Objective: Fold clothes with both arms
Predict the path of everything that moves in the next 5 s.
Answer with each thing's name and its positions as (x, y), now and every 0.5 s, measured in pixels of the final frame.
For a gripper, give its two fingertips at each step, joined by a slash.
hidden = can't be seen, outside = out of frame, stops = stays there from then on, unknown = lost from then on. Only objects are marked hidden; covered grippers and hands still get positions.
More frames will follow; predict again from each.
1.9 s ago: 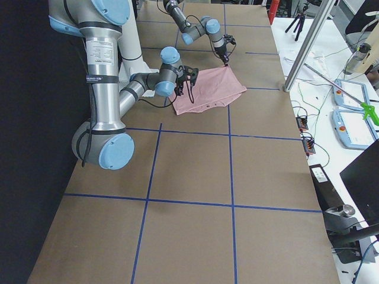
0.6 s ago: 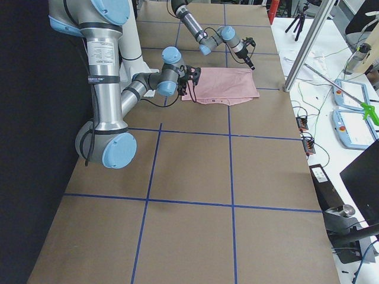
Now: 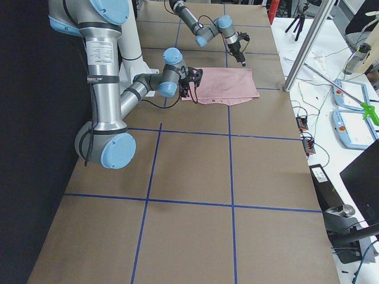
robot's left gripper: (238, 63)/(243, 67) (212, 55)/(219, 58) (187, 64)/(194, 69) (182, 66)/(189, 71) (180, 67)/(186, 73) (182, 70)/(184, 72) stops
robot's right gripper: (192, 82)/(188, 96) (193, 84)/(189, 98) (193, 85)/(189, 98) (193, 85)/(189, 98) (194, 85)/(189, 99) (194, 85)/(189, 99) (194, 86)/(189, 100) (192, 89)/(187, 101) (190, 86)/(183, 96) (188, 92)/(181, 100) (190, 94)/(184, 102)

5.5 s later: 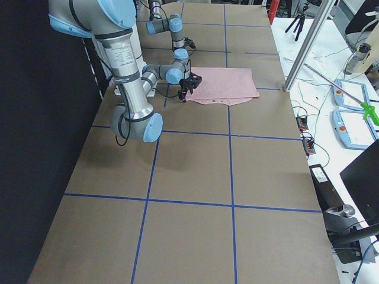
pink shirt: (220, 86) (220, 86) (220, 86) (220, 86) (220, 86) (220, 86) (220, 85) (215, 84) (210, 83) (213, 84) (218, 84)
robot's left gripper: (182, 70)/(183, 70) (182, 70)/(183, 70) (182, 70)/(183, 70) (182, 70)/(183, 70) (182, 70)/(183, 70) (183, 70)/(183, 70) (182, 67)/(182, 68) (174, 64)/(174, 64) (176, 60)/(176, 61) (187, 60)/(187, 61) (196, 60)/(196, 60)
robot's right gripper: (191, 93)/(184, 102) (190, 93)/(184, 101) (189, 94)/(184, 101) (188, 96)/(185, 100) (188, 95)/(186, 98) (188, 96)/(187, 96) (188, 92)/(187, 92) (180, 87)/(180, 87) (180, 84)/(180, 85) (192, 86)/(192, 86) (205, 84)/(205, 85)

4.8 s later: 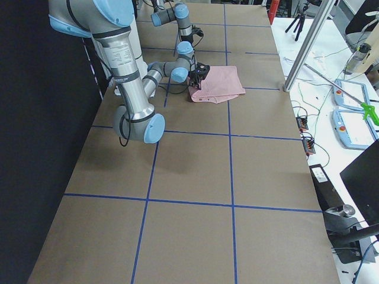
pink shirt: (216, 84) (224, 84) (228, 85) (230, 85) stops
robot's left gripper: (192, 61)/(192, 61) (214, 61)/(214, 61) (237, 57)/(240, 59) (240, 51)/(245, 54) (246, 29)/(248, 33) (243, 1)/(241, 8) outside outside outside outside/(213, 0) outside/(213, 0)
robot's right gripper: (199, 86)/(198, 87) (224, 82)/(224, 82) (250, 82)/(248, 85) (260, 81)/(255, 91) (270, 99)/(267, 111) (255, 142)/(259, 158) (218, 176)/(224, 197) (209, 178)/(215, 200) (207, 184)/(210, 206) (205, 188)/(207, 211) (209, 188)/(210, 210)

